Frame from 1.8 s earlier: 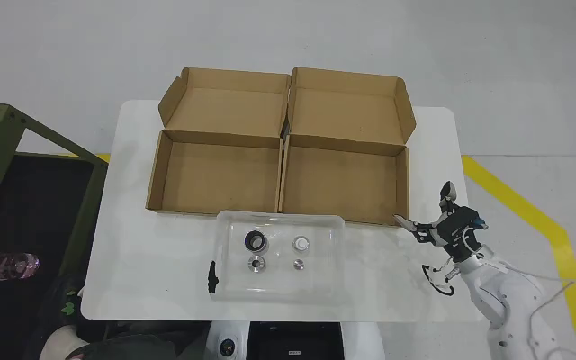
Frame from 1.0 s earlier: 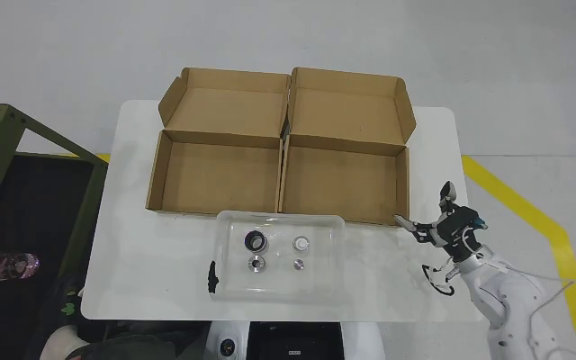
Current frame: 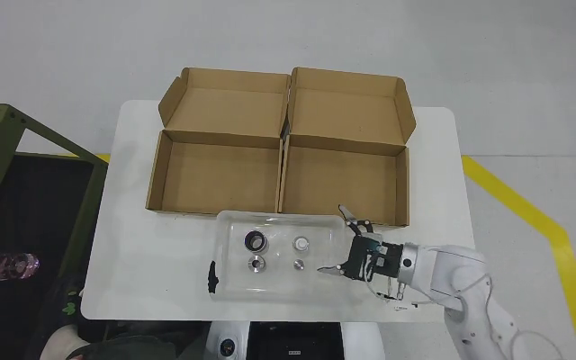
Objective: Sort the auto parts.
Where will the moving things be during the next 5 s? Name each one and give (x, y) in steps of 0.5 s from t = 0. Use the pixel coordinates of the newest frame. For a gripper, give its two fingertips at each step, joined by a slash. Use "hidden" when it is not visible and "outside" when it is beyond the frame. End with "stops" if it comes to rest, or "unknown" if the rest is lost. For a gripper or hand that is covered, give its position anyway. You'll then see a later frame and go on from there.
small white bottle: (301, 244) (301, 244) (301, 244) (301, 244) (300, 244) (302, 239) (304, 233) (307, 218) (309, 189) (311, 159) (309, 159)
robot's right gripper: (318, 274)/(335, 209) (301, 284)/(310, 218) (294, 285)/(301, 222) (292, 261)/(296, 233) (291, 255)/(294, 235) (282, 264)/(284, 241) (280, 254)/(283, 228) (290, 233)/(296, 206) (298, 200)/(305, 175) (296, 170)/(304, 151) (297, 158)/(307, 143)

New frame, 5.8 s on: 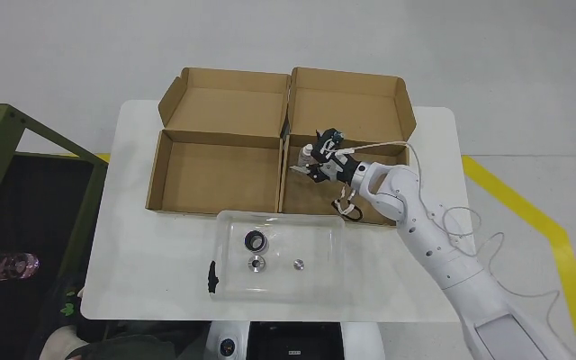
small silver metal plug: (299, 265) (299, 265) (299, 265) hidden hidden hidden hidden (297, 264) (288, 261) (290, 247) (302, 224)
robot's right gripper: (290, 171)/(315, 135) (290, 196)/(316, 143) (289, 241)/(306, 178) (289, 276)/(297, 211) (291, 294)/(293, 231) (296, 292)/(299, 232) (295, 284)/(295, 244) (292, 270)/(292, 262) (281, 267)/(281, 258) (281, 254)/(281, 244) (292, 228)/(294, 218)

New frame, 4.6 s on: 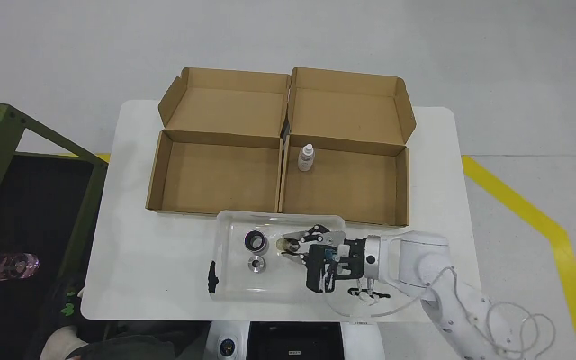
small silver metal plug: (291, 245) (304, 219) (312, 196) (317, 181) hidden hidden hidden (321, 176) stops
robot's right gripper: (282, 250)/(283, 241) (294, 223)/(296, 213) (302, 199)/(304, 190) (305, 186)/(308, 178) (313, 180)/(316, 174) (316, 180)/(319, 174) (312, 184)/(321, 166) (309, 193)/(319, 169) (288, 227)/(293, 198) (260, 257)/(261, 228) (252, 257)/(253, 227)

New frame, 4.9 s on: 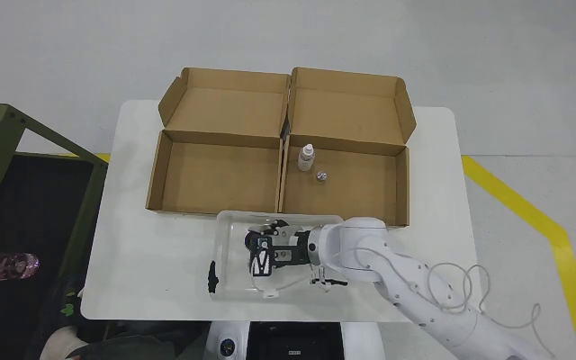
black cylindrical bushing: (256, 241) (256, 241) (256, 241) (256, 241) (252, 241) (248, 238) (246, 229) (246, 202) (246, 172) (249, 157) hidden
robot's right gripper: (252, 258)/(253, 228) (252, 253)/(253, 223) (253, 254)/(255, 223) (252, 256)/(254, 221) (248, 252)/(249, 229) (245, 256)/(245, 231) (242, 247)/(243, 219) (241, 218)/(245, 191) (238, 184)/(245, 159) (240, 169)/(249, 148) (245, 162)/(256, 143)

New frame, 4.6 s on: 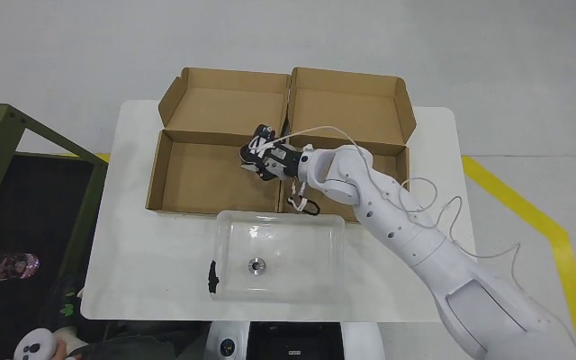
robot's right gripper: (242, 166)/(252, 146) (246, 162)/(256, 143) (248, 170)/(257, 151) (239, 180)/(256, 141) (229, 210)/(241, 159) (241, 262)/(246, 195) (248, 282)/(249, 217) (253, 288)/(253, 226) (253, 289)/(252, 233) (249, 273)/(248, 251) (245, 269)/(244, 254)

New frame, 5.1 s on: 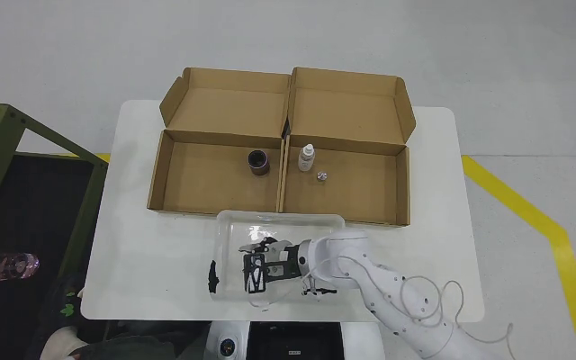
silver flanged bushing: (250, 259) (248, 243) (244, 220) (242, 198) (245, 185) hidden hidden hidden hidden hidden hidden
robot's right gripper: (243, 268)/(243, 252) (242, 255)/(242, 237) (236, 230)/(237, 212) (234, 203)/(236, 187) (236, 191)/(239, 176) (242, 189)/(245, 176) (244, 191)/(247, 178) (243, 198)/(248, 175) (232, 198)/(237, 169) (245, 203)/(250, 170) (291, 214)/(303, 174)

